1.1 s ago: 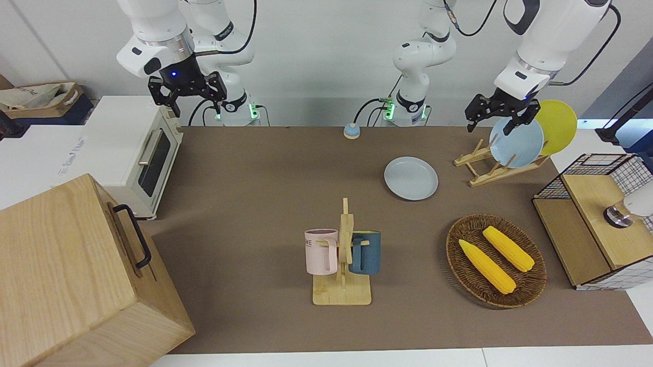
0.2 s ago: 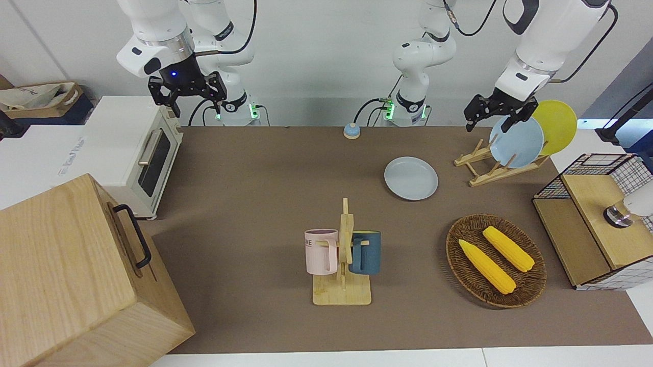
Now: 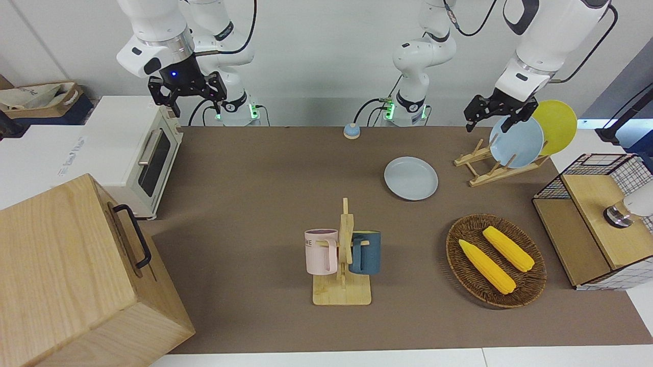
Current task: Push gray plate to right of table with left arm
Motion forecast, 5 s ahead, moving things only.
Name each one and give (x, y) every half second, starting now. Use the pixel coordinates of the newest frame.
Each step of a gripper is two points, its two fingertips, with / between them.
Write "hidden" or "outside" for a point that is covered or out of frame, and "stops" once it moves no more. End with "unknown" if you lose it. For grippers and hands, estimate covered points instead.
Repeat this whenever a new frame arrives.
gray plate: (411, 178) (411, 178) (411, 178) (411, 178) (411, 178) (411, 178) (411, 178) (407, 179) (400, 179) (382, 180) (343, 181)
robot's left gripper: (470, 129)/(502, 129) (466, 133)/(498, 133) (451, 150)/(480, 149) (439, 166)/(465, 165) (431, 170)/(455, 168) (427, 173)/(450, 171) (425, 174)/(446, 173) (431, 176)/(436, 176) (431, 177)/(432, 177) (405, 179)/(406, 179) (367, 180)/(368, 180)

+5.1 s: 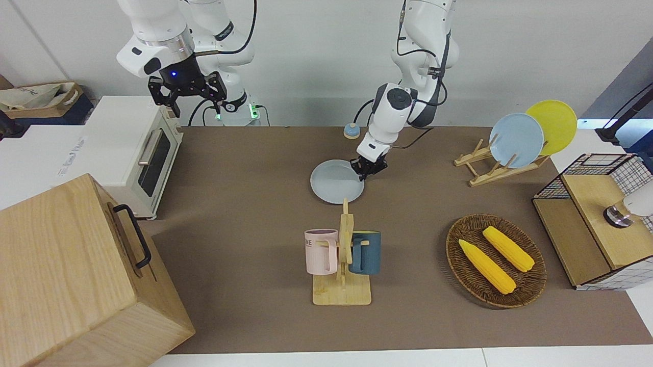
gray plate: (338, 181) (312, 180) (291, 181) (278, 181) (269, 181) stops
robot's left gripper: (362, 180)/(363, 179) (334, 177)/(335, 176) (316, 178)/(317, 178) (298, 177)/(299, 177) (291, 177)/(294, 177) (292, 178)/(315, 177) (330, 176)/(356, 174) (381, 172)/(408, 170) (412, 167)/(441, 163) (440, 157)/(471, 155) (459, 139)/(491, 139)

